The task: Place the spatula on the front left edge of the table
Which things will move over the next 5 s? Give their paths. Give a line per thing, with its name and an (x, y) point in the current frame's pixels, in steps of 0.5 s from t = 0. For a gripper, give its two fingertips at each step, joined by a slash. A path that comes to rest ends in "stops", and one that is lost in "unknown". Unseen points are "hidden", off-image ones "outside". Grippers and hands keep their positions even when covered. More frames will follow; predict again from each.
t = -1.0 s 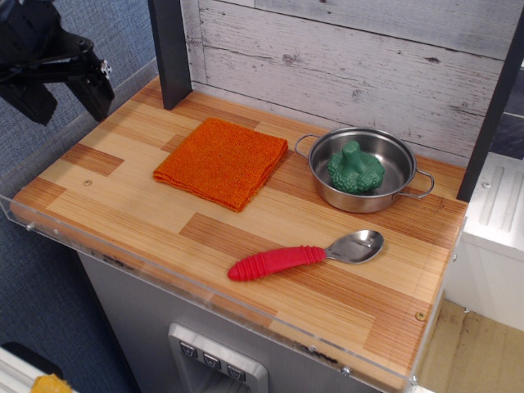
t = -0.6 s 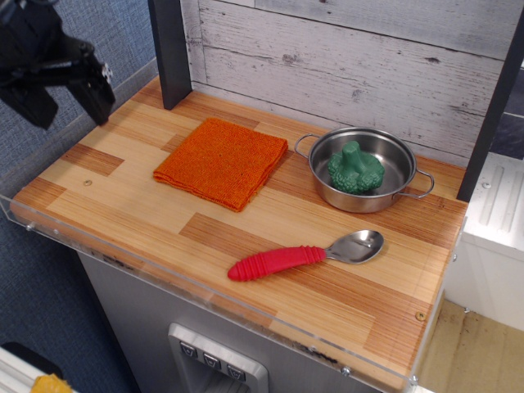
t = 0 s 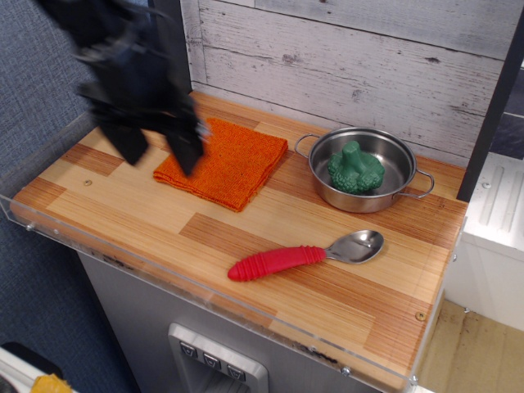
red-handled metal spoon: (306, 255) (306, 255) (306, 255) (306, 255) (312, 251) (302, 236) (227, 189) (163, 173) (107, 178) (102, 175) (111, 192)
black robot gripper: (133, 164)/(188, 174) (224, 208)/(272, 236) (238, 236)/(278, 271) (250, 255)/(277, 288) (260, 251)/(276, 277) (252, 236)/(263, 258) (180, 201)/(200, 219) (127, 196)/(156, 205) (87, 211)/(125, 206) (91, 212)/(127, 201) (106, 227)/(139, 214)

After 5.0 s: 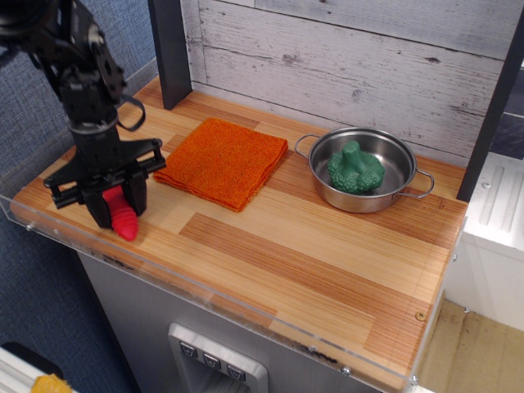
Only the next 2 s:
black robot gripper: (106, 227)/(139, 214) (101, 232)/(145, 215) (84, 203)/(149, 183) (119, 156)/(185, 153) (207, 147)/(278, 161)

